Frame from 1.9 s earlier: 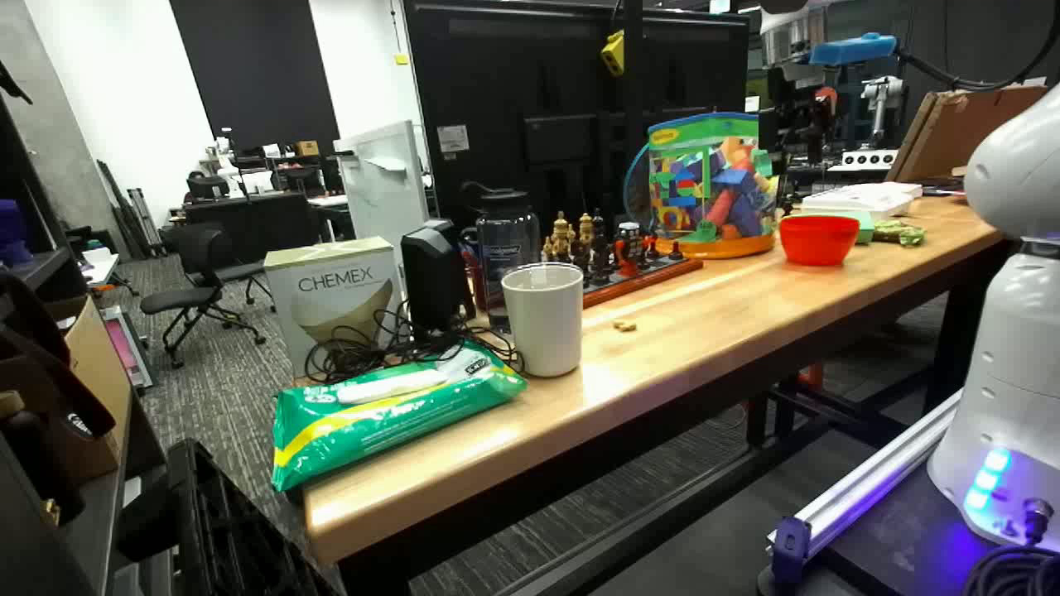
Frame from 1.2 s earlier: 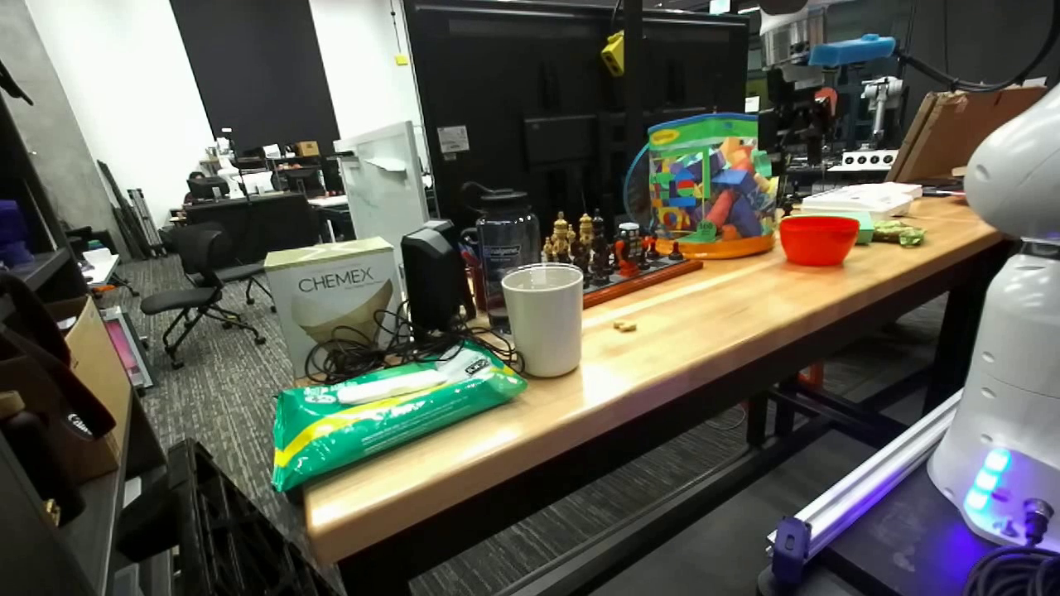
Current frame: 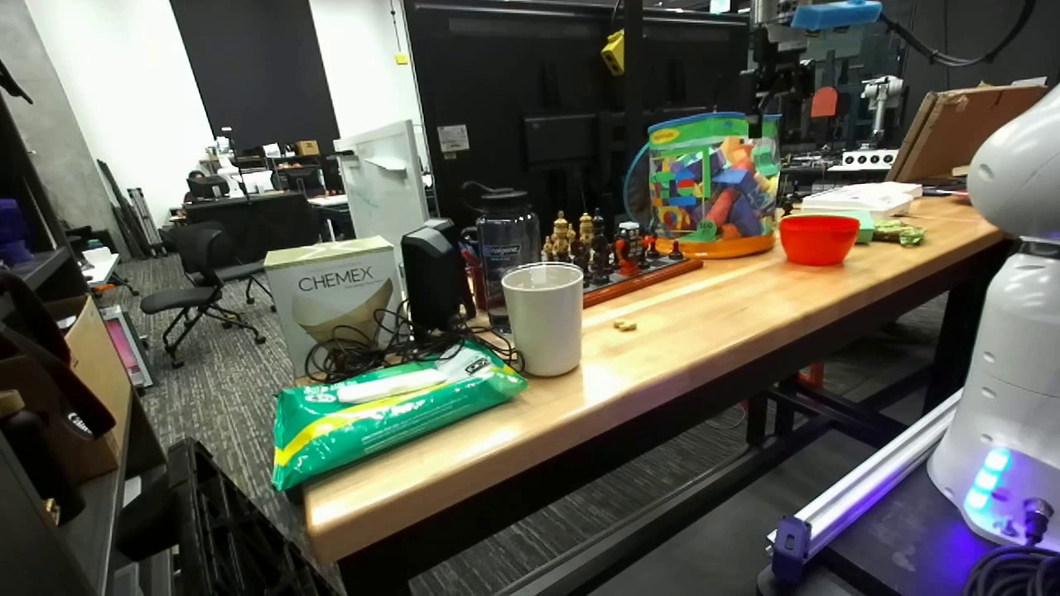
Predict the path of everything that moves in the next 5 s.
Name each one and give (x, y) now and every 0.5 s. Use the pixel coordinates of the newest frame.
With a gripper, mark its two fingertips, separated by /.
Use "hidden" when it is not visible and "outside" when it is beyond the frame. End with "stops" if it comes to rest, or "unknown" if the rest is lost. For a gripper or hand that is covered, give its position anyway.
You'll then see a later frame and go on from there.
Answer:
gripper: (791, 135)/(756, 144) (777, 90)/(740, 96) (766, 61)/(726, 64) (756, 21)/(714, 20) (728, 8)/(686, 7) (712, 10)/(670, 11) (725, 10)/(684, 8) (736, 12)/(694, 9) stops

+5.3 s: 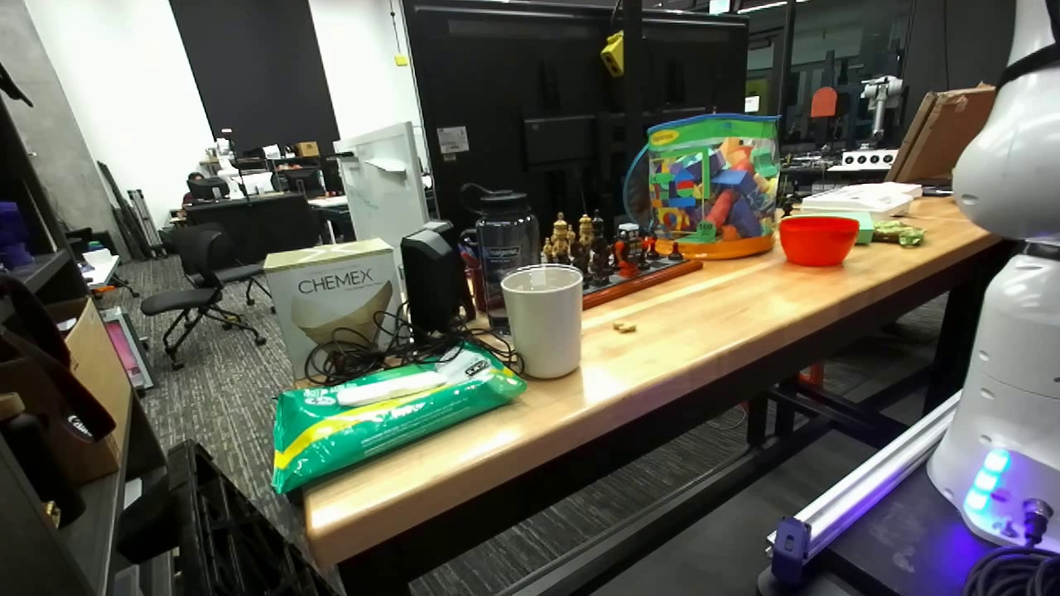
gripper: (735, 13)/(694, 10) (735, 14)/(693, 11) (736, 21)/(694, 20) (727, 45)/(686, 46) (719, 82)/(680, 83) (726, 96)/(688, 98) (725, 112)/(687, 114) (719, 125)/(682, 127) (720, 139)/(682, 142) (719, 148)/(681, 152) (734, 143)/(694, 148)

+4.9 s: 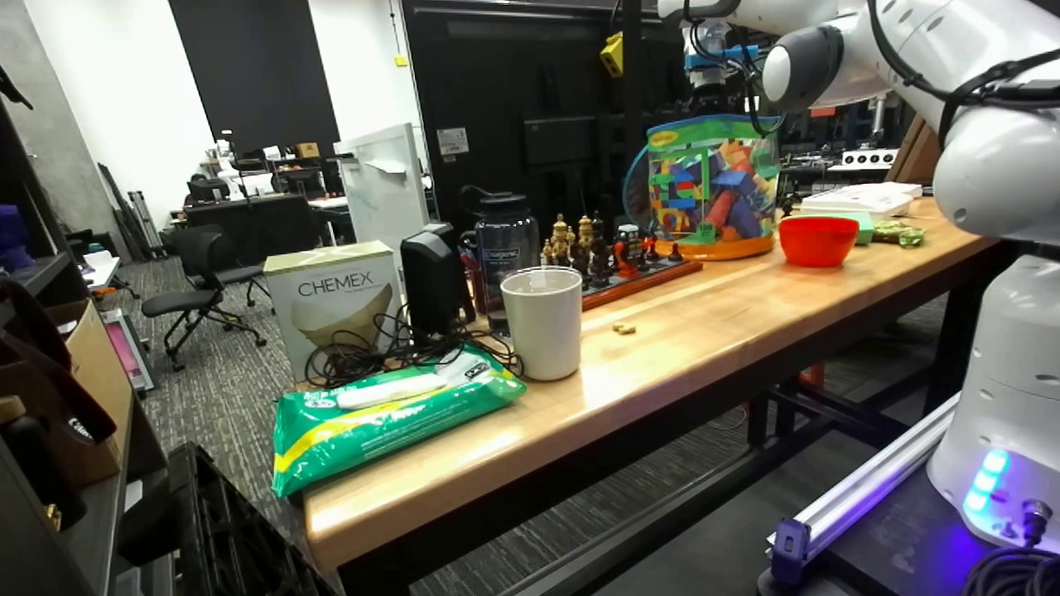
gripper: (731, 143)/(691, 148) (738, 148)/(698, 153) (738, 156)/(697, 162) (734, 156)/(693, 163) (729, 156)/(689, 166) (735, 158)/(694, 170) stops

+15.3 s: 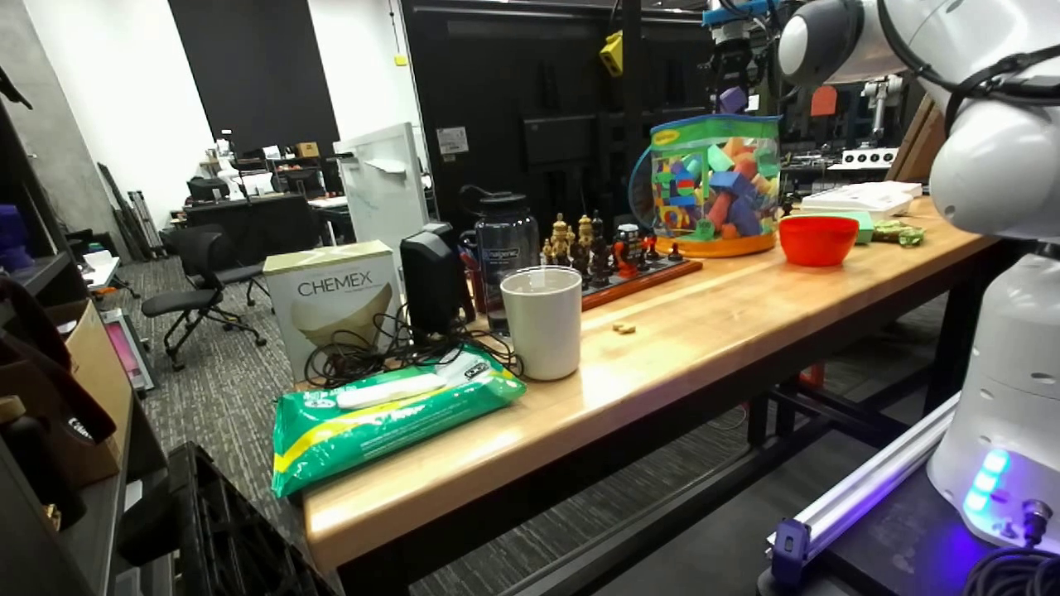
purple block: (732, 99) (759, 96) (785, 93) (810, 90) (809, 102) (816, 110) (827, 113) (834, 114) (834, 125) (830, 144) (825, 163)
gripper: (745, 110)/(721, 114) (758, 79)/(732, 82) (799, 81)/(772, 82) (817, 103)/(792, 99) (804, 120)/(781, 114) (824, 123)/(802, 116) (833, 124)/(811, 116) (839, 125)/(820, 117) (850, 128)/(833, 121) (838, 154)/(821, 147) (835, 171)/(818, 166)

